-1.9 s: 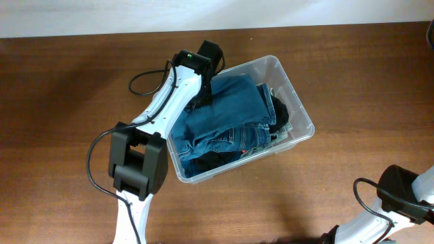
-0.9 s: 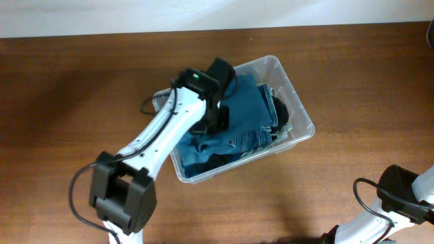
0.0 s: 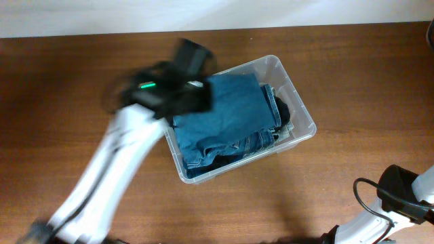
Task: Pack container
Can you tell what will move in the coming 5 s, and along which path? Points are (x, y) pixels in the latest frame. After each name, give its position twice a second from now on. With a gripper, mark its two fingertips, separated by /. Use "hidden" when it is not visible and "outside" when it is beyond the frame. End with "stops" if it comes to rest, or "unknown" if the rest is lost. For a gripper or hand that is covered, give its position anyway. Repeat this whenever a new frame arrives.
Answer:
clear plastic bin: (235, 117) (235, 117) (235, 117) (235, 117) (235, 116) (234, 113) (233, 109) stops
folded teal garment: (220, 115) (220, 115) (220, 115) (220, 115) (220, 114) (220, 109) (220, 103) (220, 99) stops
robot's left gripper: (193, 97)/(202, 96) (70, 116)/(108, 97) (143, 133)/(143, 133) (166, 147)/(181, 139) (172, 143)/(174, 142) (165, 123)/(168, 122) (164, 113)/(166, 113) (152, 108)/(178, 101) (114, 134)/(152, 125) (74, 195)/(119, 183) (81, 225)/(124, 211)

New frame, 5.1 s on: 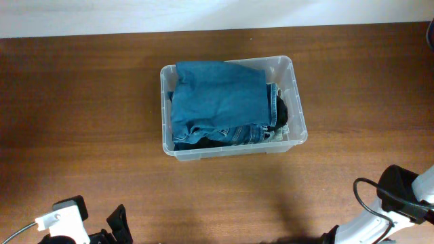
robot's left gripper: (81, 225)/(124, 211) (83, 193)/(125, 180) (105, 171)/(140, 163) (106, 157)/(141, 152) (117, 161)/(149, 155) (117, 160)/(150, 155) (117, 160)/(150, 155) (117, 160)/(150, 155) (110, 162)/(143, 155) (101, 164)/(135, 154) (101, 164)/(135, 154)

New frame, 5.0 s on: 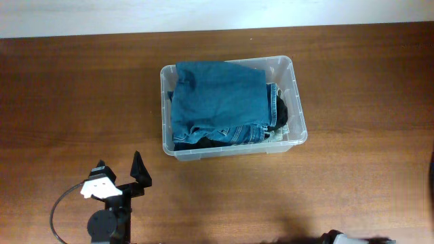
robot's right gripper: outside outside outside (394, 155)/outside (362, 134)/(402, 129) (333, 142)/(369, 130) (319, 138)/(350, 133) (310, 140)/(340, 140) (307, 143)/(338, 144) stops

